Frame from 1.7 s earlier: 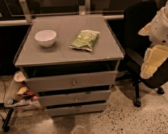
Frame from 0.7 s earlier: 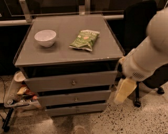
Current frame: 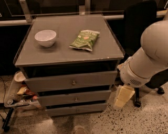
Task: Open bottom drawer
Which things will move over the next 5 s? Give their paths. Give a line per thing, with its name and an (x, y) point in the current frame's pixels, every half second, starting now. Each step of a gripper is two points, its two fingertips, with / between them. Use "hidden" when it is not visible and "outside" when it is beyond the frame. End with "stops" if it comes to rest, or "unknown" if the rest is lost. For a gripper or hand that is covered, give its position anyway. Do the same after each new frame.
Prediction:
robot gripper with yellow fingers: (118, 108)/(118, 67) (108, 116)/(109, 80) (98, 123)/(101, 92) (96, 126)/(99, 97) (93, 126)/(96, 100) (89, 124)/(94, 100) (87, 124)/(92, 102) (86, 126)/(91, 105) (85, 125)/(91, 106) (84, 124)/(91, 106) (85, 122)/(92, 105)

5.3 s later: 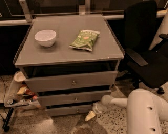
grey wooden drawer: (76, 106) (76, 106) (76, 106) (76, 107) (76, 108) (76, 110) (77, 111) stops
robot gripper with yellow fingers: (86, 120)/(93, 104) (87, 118)/(93, 103) (86, 119)/(92, 104) (86, 121)/(92, 106) (86, 122)/(92, 107) (86, 124)/(92, 108) (87, 127)/(93, 110) (91, 133)/(96, 116) (95, 133)/(99, 123) (92, 133)/(97, 116) (89, 130)/(95, 111)

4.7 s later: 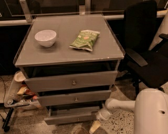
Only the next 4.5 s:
grey wooden drawer: (77, 112) (77, 112) (77, 112) (77, 113) (77, 113) (77, 114) (77, 116) (77, 117) (78, 119) (78, 120)
robot gripper with yellow fingers: (91, 133)/(96, 114) (88, 129)/(94, 110) (86, 125)/(93, 107) (86, 126)/(92, 109) (87, 128)/(92, 110) (87, 129)/(92, 112) (88, 132)/(93, 114) (89, 133)/(94, 116) (90, 133)/(95, 118) (91, 133)/(95, 119)

